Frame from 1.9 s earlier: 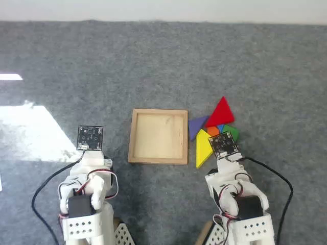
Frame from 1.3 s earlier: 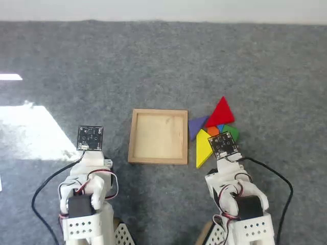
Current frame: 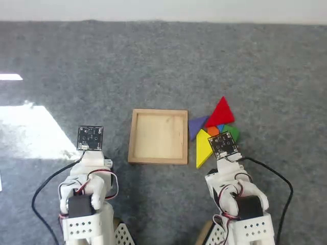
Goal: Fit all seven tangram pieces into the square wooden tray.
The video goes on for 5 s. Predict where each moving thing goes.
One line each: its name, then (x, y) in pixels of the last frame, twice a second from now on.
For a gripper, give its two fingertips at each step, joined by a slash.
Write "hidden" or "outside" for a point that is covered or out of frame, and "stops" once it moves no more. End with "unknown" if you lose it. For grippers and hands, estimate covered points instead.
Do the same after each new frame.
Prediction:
large yellow triangle: (205, 147) (205, 147) (205, 147) (205, 147) (205, 147) (205, 147) (205, 147) (205, 147) (205, 147) (207, 147) (202, 138)
right gripper: (218, 163)/(223, 162) (218, 163)/(223, 162) (217, 159)/(222, 158) (235, 153)/(241, 152) (239, 131)/(247, 130) (231, 125)/(241, 124) (219, 132)/(231, 132) (206, 139)/(221, 139) (200, 143)/(216, 144) (203, 144)/(212, 144) (199, 137)/(206, 138)

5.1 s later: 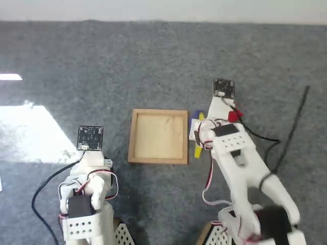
large yellow triangle: (200, 135) (169, 129) (153, 127) (147, 134) stops
right gripper: (198, 135)/(204, 136) (166, 130)/(173, 130) (150, 129)/(157, 129) (143, 133)/(153, 134) (147, 129)/(160, 132) (145, 131)/(158, 133) (139, 133)/(152, 135) (157, 129)/(170, 132) (156, 133)/(168, 135) (155, 136)/(166, 139) (156, 140)/(167, 142)

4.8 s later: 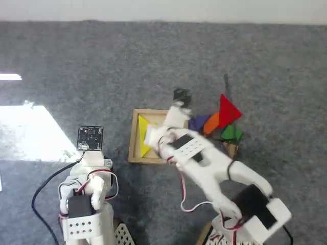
square wooden tray: (159, 136) (159, 137) (155, 135) (156, 136) (164, 138) (168, 140) stops
large yellow triangle: (147, 135) (146, 135) (141, 133) (141, 132) (148, 135) (152, 137) stops
large red triangle: (228, 112) (228, 112) (228, 112) (228, 112) (228, 112) hidden (229, 111) (231, 104) hidden hidden hidden
purple triangle: (197, 124) (197, 124) (196, 125) hidden hidden hidden (205, 126) stops
small blue triangle: hidden hidden hidden hidden hidden hidden hidden (220, 118) (219, 116) (218, 114) (217, 112)
green square: (232, 135) (232, 135) (232, 135) (233, 134) (234, 135) hidden (230, 134) (229, 129) (229, 127) stops
right gripper: (155, 139)/(166, 141) (158, 141)/(168, 143) (150, 145)/(159, 147) (166, 139)/(174, 141) (186, 135)/(193, 136) (204, 129)/(213, 129) (219, 115)/(231, 122) (223, 105)/(236, 114) (223, 100)/(237, 110) (224, 97)/(237, 107) (225, 95)/(238, 105)

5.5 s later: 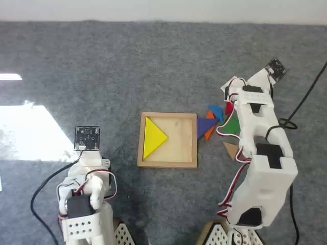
large red triangle: (236, 104) (235, 104) (233, 105) (231, 107) (227, 119) (224, 126) (223, 126) (223, 126) (223, 124) (222, 120) (174, 111)
purple triangle: (205, 126) (205, 126) (205, 126) (205, 126) (206, 137) (207, 143) stops
small blue triangle: (217, 112) (217, 112) (216, 111) (215, 109) (214, 109) (213, 108) hidden hidden hidden (211, 108) (211, 109)
green square: (231, 126) (230, 126) (230, 126) (230, 126) (232, 136) (233, 142) stops
small tan triangle: (231, 150) (231, 150) (231, 150) (231, 150) (232, 154) (232, 157) stops
right gripper: (231, 101)/(242, 110) (230, 92)/(242, 102) (229, 93)/(241, 103) (228, 100)/(240, 109) (226, 121)/(239, 126) (222, 131)/(237, 132) (216, 122)/(233, 121) (213, 120)/(230, 120) (216, 124)/(229, 123) (216, 123)/(225, 123) (173, 115)/(177, 109)

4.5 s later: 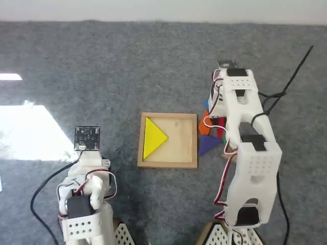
large red triangle: (222, 120) (174, 111) (168, 122) (169, 125) (168, 127) (167, 129) (168, 131) (176, 133) (178, 133) (176, 128) (175, 123)
right gripper: (216, 123)/(225, 123) (173, 115)/(177, 109) (168, 126)/(172, 119) (169, 128)/(174, 121) (165, 127)/(172, 124) (162, 126)/(170, 126) (161, 124)/(171, 128) (169, 123)/(180, 127) (174, 119)/(186, 123) (167, 124)/(180, 126) (161, 127)/(176, 125)

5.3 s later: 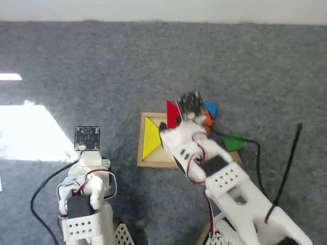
large red triangle: (175, 121) (175, 121) (174, 121) (174, 122) (178, 128) (180, 134) (180, 134) (180, 134) (179, 131) (175, 123) (168, 117)
right gripper: (162, 124)/(178, 118) (152, 106)/(167, 101) (149, 105)/(166, 102) (151, 103)/(169, 101) (169, 98)/(186, 97) (186, 103)/(203, 102) (188, 122)/(203, 122) (184, 143)/(198, 140) (179, 140)/(192, 137) (173, 134)/(187, 131) (162, 131)/(180, 128)

